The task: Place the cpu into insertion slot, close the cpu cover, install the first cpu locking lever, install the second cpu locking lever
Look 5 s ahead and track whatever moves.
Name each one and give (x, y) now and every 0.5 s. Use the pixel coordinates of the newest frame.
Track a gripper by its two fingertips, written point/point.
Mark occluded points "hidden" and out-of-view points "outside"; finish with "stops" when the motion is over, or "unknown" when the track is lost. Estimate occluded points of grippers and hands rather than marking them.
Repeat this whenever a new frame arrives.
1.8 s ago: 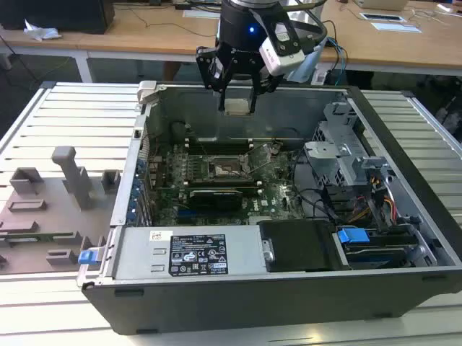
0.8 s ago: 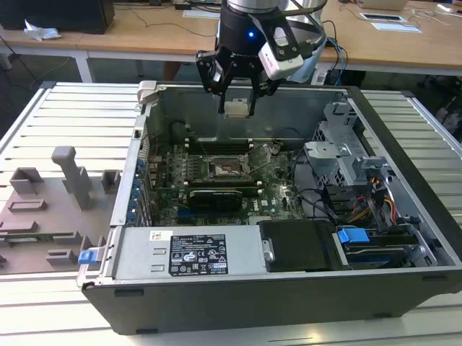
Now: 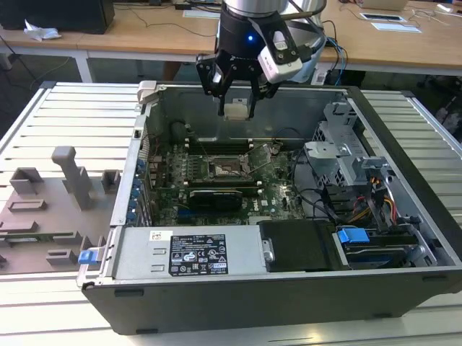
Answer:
silver square CPU: (236, 112) (236, 113) (236, 114) (235, 116) (235, 117) (235, 118) (235, 120) (235, 122) (235, 124) stops
gripper: (248, 117)/(223, 115) (248, 117)/(223, 116) (248, 118)/(223, 117) (247, 120)/(223, 119) (247, 121)/(223, 120) (247, 123)/(223, 122) (247, 124)/(223, 123) (247, 127)/(223, 126) (246, 128)/(222, 127) stops

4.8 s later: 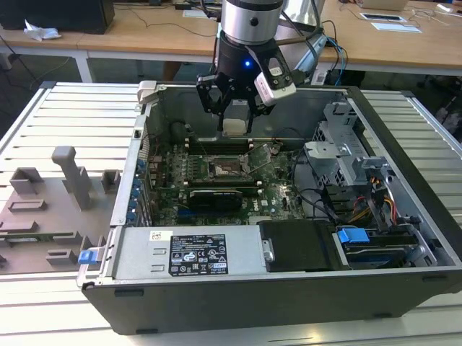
silver square CPU: (234, 127) (234, 128) (234, 130) (234, 131) (234, 132) (233, 133) (233, 135) (233, 136) (233, 139) (233, 141) (233, 142)
gripper: (246, 131)/(222, 130) (246, 132)/(222, 131) (246, 133)/(222, 133) (245, 134)/(222, 134) (245, 135)/(222, 135) (245, 137)/(222, 136) (245, 138)/(222, 137) (245, 140)/(222, 139) (244, 142)/(222, 141) (244, 144)/(222, 144) (244, 146)/(221, 145)

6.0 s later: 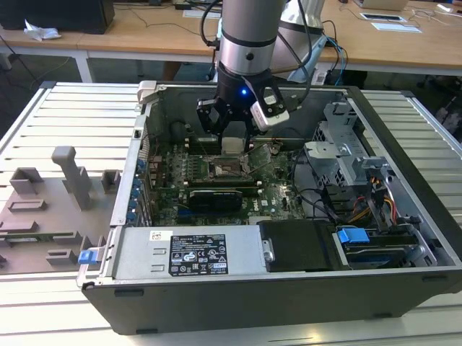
silver square CPU: (232, 146) (232, 147) (232, 148) (232, 149) (232, 151) (232, 152) (232, 154) (232, 155) (231, 157) stops
gripper: (244, 149)/(221, 148) (243, 150)/(221, 149) (243, 151)/(221, 150) (243, 152)/(221, 151) (243, 154)/(221, 153) (243, 156)/(221, 155) (242, 157)/(221, 157) (242, 159)/(221, 159) stops

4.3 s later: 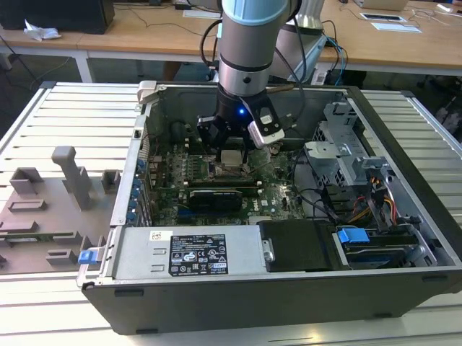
silver square CPU: (231, 158) (231, 159) (231, 160) (231, 161) (231, 162) (231, 163) (231, 164) (231, 165) (230, 167) stops
gripper: (242, 161)/(220, 161) (242, 162)/(220, 162) (242, 163)/(220, 163) (242, 164)/(220, 164) (241, 165)/(220, 165) (241, 166)/(220, 166) (241, 167)/(220, 167) (241, 169)/(220, 168) (241, 170)/(220, 170) stops

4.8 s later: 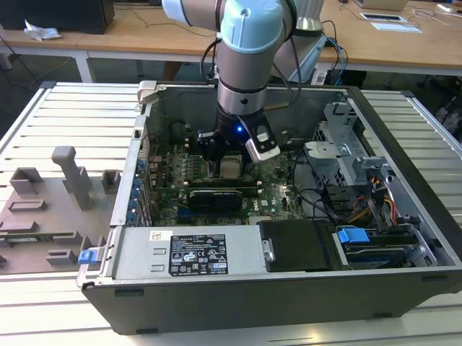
silver square CPU: (230, 169) (230, 171) (230, 170) (230, 166) (231, 162) (231, 160) stops
gripper: (240, 172)/(220, 172) (240, 174)/(220, 173) (240, 175)/(220, 174) (240, 175)/(220, 175) (241, 170)/(220, 169) (242, 162)/(220, 161) stops

